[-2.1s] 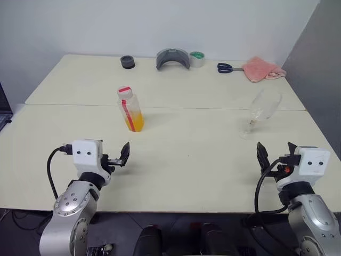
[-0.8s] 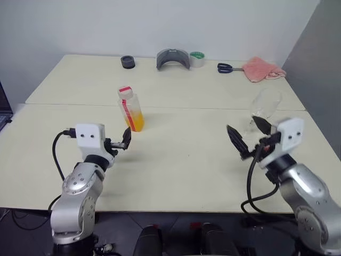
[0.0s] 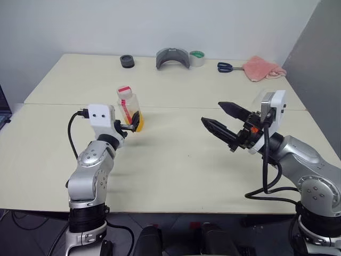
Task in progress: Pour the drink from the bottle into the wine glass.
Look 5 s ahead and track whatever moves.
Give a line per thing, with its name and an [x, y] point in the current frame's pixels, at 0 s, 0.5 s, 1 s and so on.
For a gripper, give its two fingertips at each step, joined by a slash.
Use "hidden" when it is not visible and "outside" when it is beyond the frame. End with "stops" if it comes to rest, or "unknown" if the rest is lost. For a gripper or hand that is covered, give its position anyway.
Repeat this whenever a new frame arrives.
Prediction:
clear bottle of orange drink: [131, 111] [131, 111] [131, 111] [131, 111] [131, 111] [134, 111] [154, 110] [182, 112] [188, 117] [191, 117] [190, 120]
white bottle cap with red stripe: [125, 92] [125, 92] [125, 92] [125, 92] [125, 92] [128, 91] [152, 90] [182, 92] [190, 97] stops
left gripper: [139, 111]/[112, 110] [142, 106]/[115, 105] [143, 102]/[118, 101] [145, 101]/[120, 99] [144, 98]/[122, 97] [144, 97]/[126, 95] [164, 99]/[148, 94] [194, 106]/[182, 96] [202, 113]/[189, 102] [205, 113]/[192, 102] [207, 115]/[194, 104]
right gripper: [201, 118]/[218, 103] [199, 118]/[216, 102] [197, 118]/[214, 100] [198, 117]/[215, 100] [199, 116]/[217, 99] [198, 117]/[216, 100] [193, 110]/[210, 94] [183, 98]/[200, 83] [178, 96]/[195, 82] [179, 97]/[193, 83] [181, 93]/[188, 85]

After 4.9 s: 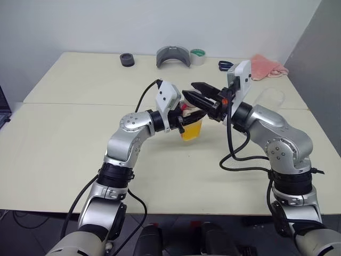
clear bottle of orange drink: [191, 117] [187, 130] [190, 137] [186, 131] [188, 125] [189, 123] [190, 121] [191, 119] [182, 124] [184, 130] [185, 122]
white bottle cap with red stripe: [192, 97] [185, 106] [190, 113] [186, 108] [188, 102] [190, 100] [192, 98] [194, 96] [182, 98] [185, 103] [184, 97]
left gripper: [207, 112]/[193, 102] [206, 128]/[197, 112] [210, 137]/[203, 119] [205, 129]/[198, 112] [206, 122]/[199, 107] [206, 121]/[199, 106] [206, 119]/[200, 104] [207, 118]/[200, 103] [203, 123]/[194, 106] [206, 129]/[198, 111] [203, 118]/[195, 103]
right gripper: [182, 91]/[191, 84] [174, 102]/[175, 90] [191, 114]/[191, 89] [182, 90]/[203, 73] [181, 87]/[204, 75] [179, 90]/[199, 79] [178, 92]/[194, 82] [177, 93]/[189, 84] [167, 101]/[167, 85] [184, 118]/[180, 90] [179, 90]/[200, 75]

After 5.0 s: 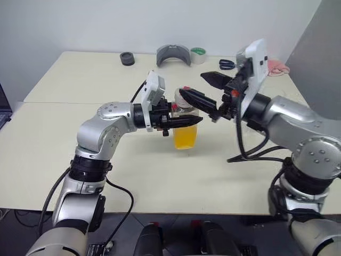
right gripper: [179, 90]/[200, 75] [168, 91]/[192, 78] [174, 87]/[187, 81] [174, 94]/[179, 82] [177, 101]/[176, 83] [194, 111]/[194, 84] [186, 99]/[199, 76] [178, 93]/[196, 72] [187, 94]/[204, 72] [192, 96]/[209, 74] [191, 99]/[208, 76]

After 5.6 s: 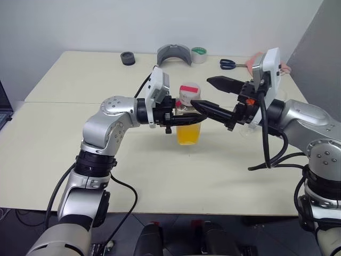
white bottle cap with red stripe: [190, 94] [190, 93] [190, 93] [190, 94] [190, 94] [190, 95] [189, 95] [189, 89] [195, 86] [205, 78] [250, 130]
right gripper: [191, 101]/[207, 79] [192, 102]/[209, 80] [194, 102]/[210, 80] [193, 103]/[209, 81] [188, 107]/[202, 83] [176, 105]/[188, 82] [176, 96]/[184, 81] [177, 88]/[184, 75] [183, 86]/[189, 72] [192, 78]/[199, 64] [239, 126]/[251, 121]

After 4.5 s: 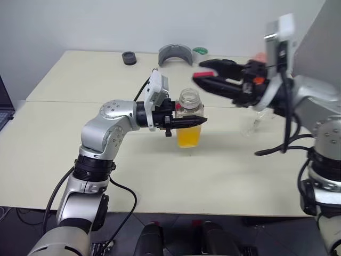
clear bottle of orange drink: [189, 119] [189, 122] [190, 120] [190, 119] [183, 114] [159, 103] [142, 104] [125, 106] [116, 107] stops
white bottle cap with red stripe: [205, 78] [250, 130] [255, 146] [255, 157] stops
left gripper: [208, 119]/[200, 103] [207, 122]/[199, 106] [208, 120]/[201, 104] [209, 119]/[201, 103] [201, 113]/[192, 99] [173, 96]/[158, 88] [154, 95]/[137, 90] [134, 94]/[117, 93] [128, 101]/[104, 101] [129, 119]/[103, 118] [164, 141]/[146, 130]
right gripper: [192, 78]/[199, 64] [239, 126]/[251, 121] [241, 139]/[259, 137] [233, 144]/[255, 138] [219, 130]/[236, 104] [210, 126]/[222, 100] [206, 125]/[217, 99] [202, 125]/[213, 98] [202, 128]/[213, 103] [205, 136]/[218, 115] [227, 142]/[246, 133]

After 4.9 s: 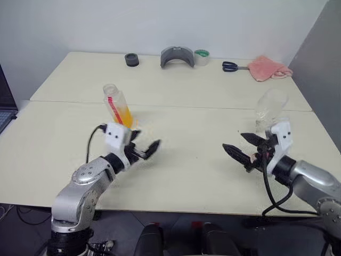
clear wine glass: [261, 113] [261, 113] [261, 113] [259, 110] [209, 98] [165, 103] [163, 115] stops
left gripper: [160, 140]/[141, 131] [180, 146]/[166, 125] [181, 142]/[167, 123] [182, 138]/[168, 119] [164, 155]/[147, 139] [143, 171]/[120, 159] [138, 167]/[112, 157] [142, 156]/[117, 147] [114, 142]/[86, 140] [110, 126]/[83, 126] [119, 118]/[93, 117]
right gripper: [223, 145]/[241, 134] [243, 133]/[266, 130] [243, 127]/[265, 124] [239, 118]/[253, 115] [194, 109]/[202, 106] [155, 114]/[158, 111] [157, 125]/[160, 123] [156, 137]/[171, 122] [194, 150]/[204, 129] [205, 154]/[214, 129] [205, 148]/[216, 122]

